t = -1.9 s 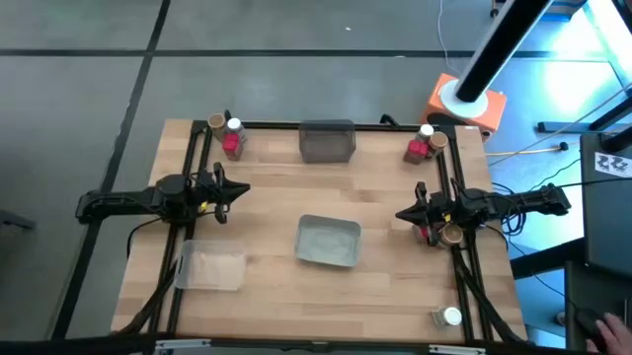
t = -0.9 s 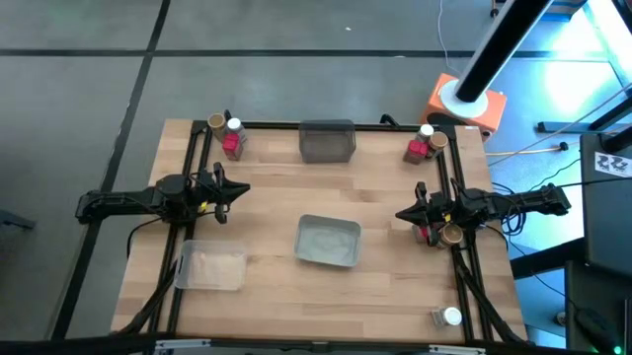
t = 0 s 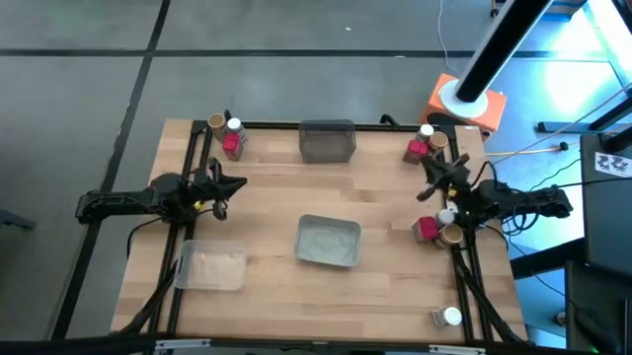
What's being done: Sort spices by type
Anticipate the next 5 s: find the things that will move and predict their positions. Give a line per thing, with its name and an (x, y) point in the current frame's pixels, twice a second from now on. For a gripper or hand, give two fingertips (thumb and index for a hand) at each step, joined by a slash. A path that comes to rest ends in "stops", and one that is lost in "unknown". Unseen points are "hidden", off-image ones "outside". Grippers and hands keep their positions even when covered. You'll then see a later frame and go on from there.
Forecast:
red-capped spice jar: (415, 152) (415, 152) (415, 152) (415, 152) (415, 152) (415, 152) (415, 152) (412, 149) (396, 142) (373, 135) (357, 130)
robot's left gripper: (246, 179)/(247, 180) (238, 160)/(238, 160) (239, 153)/(239, 153) (239, 153)/(240, 153) stops
robot's right gripper: (422, 153)/(423, 153) (427, 134)/(427, 134) (417, 124)/(417, 124) (417, 135)/(418, 134) (410, 151)/(418, 137) (412, 156)/(420, 141) (412, 159)/(417, 147) (409, 157)/(414, 146) (393, 147)/(397, 136) (370, 134)/(374, 122) (349, 129)/(353, 116)

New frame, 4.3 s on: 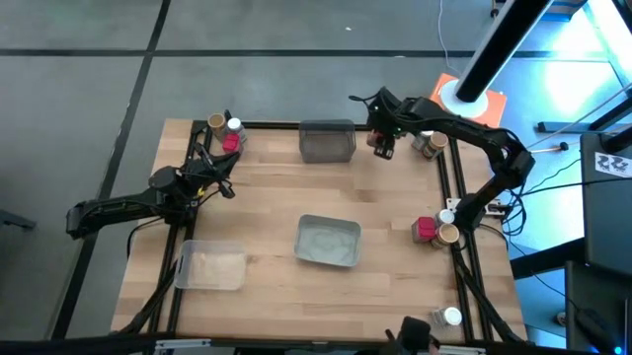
red-capped spice jar: (379, 137) (363, 132) (347, 127) (331, 121) (334, 132) (338, 137) stops
hand on the right: outside outside outside (363, 341)/(372, 320) (357, 340)/(361, 314) (355, 338)/(359, 313) (355, 337)/(358, 309) outside outside outside outside
robot's left gripper: (239, 153)/(240, 154) (241, 154)/(241, 155) (245, 158)/(246, 159) (246, 158)/(246, 159) (246, 158)/(246, 159) (246, 158)/(246, 159) (246, 158)/(246, 159) (246, 158)/(246, 159) (244, 154)/(244, 155) (233, 123)/(244, 132) (228, 125)/(241, 133)
robot's right gripper: (380, 139)/(384, 128) (357, 133)/(361, 120) (342, 122)/(346, 109) (336, 122)/(338, 109) (338, 133)/(338, 121) (338, 139)/(339, 128) (338, 140)/(338, 126) (340, 138)/(342, 123) (348, 145)/(352, 130) stops

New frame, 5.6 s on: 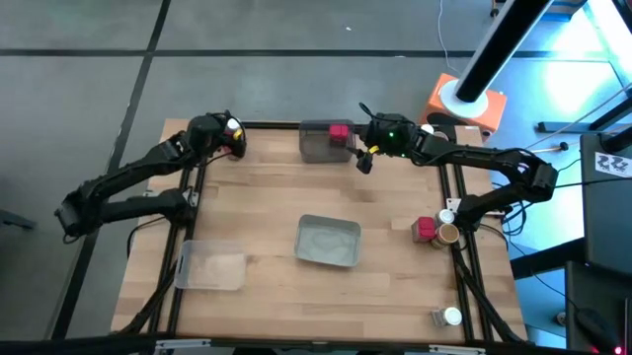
red-capped spice jar: (232, 147) (233, 148) (235, 148) (238, 147) (240, 147) (245, 144) (259, 137) (273, 129) (292, 122) (308, 123) (313, 130)
robot's left gripper: (226, 124)/(241, 132) (226, 135)/(242, 141) (224, 138)/(241, 143) (223, 142)/(240, 147) (226, 143)/(239, 148) (230, 144)/(241, 150) (241, 143)/(250, 149) (261, 126)/(269, 136) (284, 113)/(291, 125) (305, 112)/(310, 124) (313, 123)/(315, 135)

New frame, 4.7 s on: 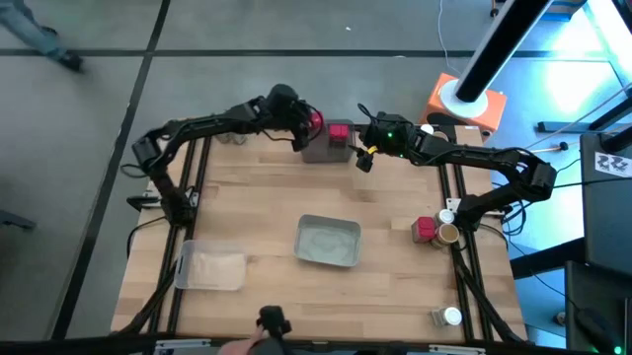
red-capped spice jar: (313, 124) (314, 134) (314, 142) stops
hand on the left: (267, 334)/(261, 325) (272, 330)/(267, 320) (277, 327)/(272, 316) (265, 340)/(259, 328) (253, 353)/(247, 341) outside outside outside outside outside outside
robot's left gripper: (310, 116)/(314, 128) (313, 127)/(314, 139) (313, 131)/(314, 144) (312, 124)/(314, 140) (292, 121)/(296, 137) (281, 137)/(287, 152) stops
robot's right gripper: (350, 145)/(356, 130) (349, 145)/(356, 130) (349, 145)/(356, 130) (350, 144)/(357, 129) (354, 139)/(362, 125) (387, 124)/(400, 112) (407, 116)/(420, 106) (412, 123)/(425, 113) (418, 129)/(431, 120) (420, 132)/(433, 123) (421, 136)/(433, 126)

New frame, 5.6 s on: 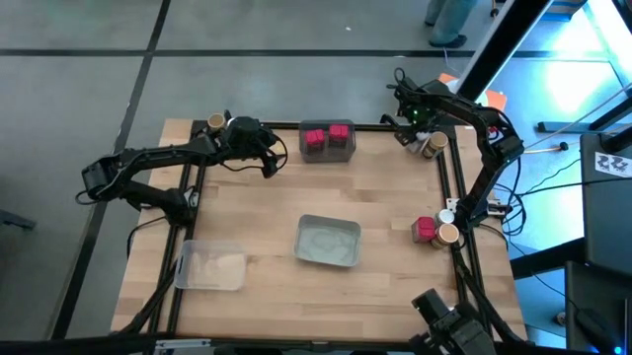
white-capped spice jar: (418, 140) (417, 141) (411, 139) (390, 143) (359, 168) (342, 209) (339, 231) (343, 235) stops
robot's left gripper: (280, 140)/(286, 154) (281, 140)/(286, 154) (281, 140)/(287, 155) (284, 146)/(289, 161) (288, 161)/(292, 176) (291, 177)/(292, 193) (289, 191)/(289, 207) stops
robot's right gripper: (413, 141)/(425, 132) (413, 147)/(425, 139) (410, 145)/(418, 138) (383, 148)/(389, 139) (359, 176)/(362, 164) (347, 222)/(349, 209) (343, 238)/(345, 225) (348, 241)/(350, 228) (352, 242)/(354, 230) (350, 243)/(353, 229) (348, 242)/(352, 221)

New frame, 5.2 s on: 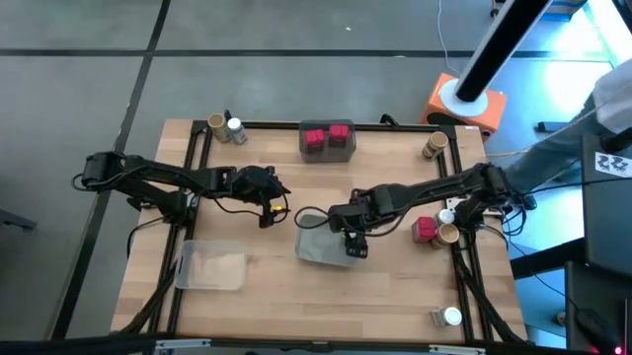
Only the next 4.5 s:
robot's left gripper: (291, 194)/(291, 210) (291, 190)/(292, 206) (279, 154)/(286, 169) (252, 121)/(264, 131) (232, 110)/(246, 118) (231, 118)/(244, 126) (232, 118)/(244, 126) (232, 118)/(245, 128) (232, 123)/(244, 132) (235, 132)/(244, 140)
robot's right gripper: (349, 240)/(352, 218) (360, 222)/(365, 200) (366, 197)/(374, 179) (366, 182)/(376, 165) stops

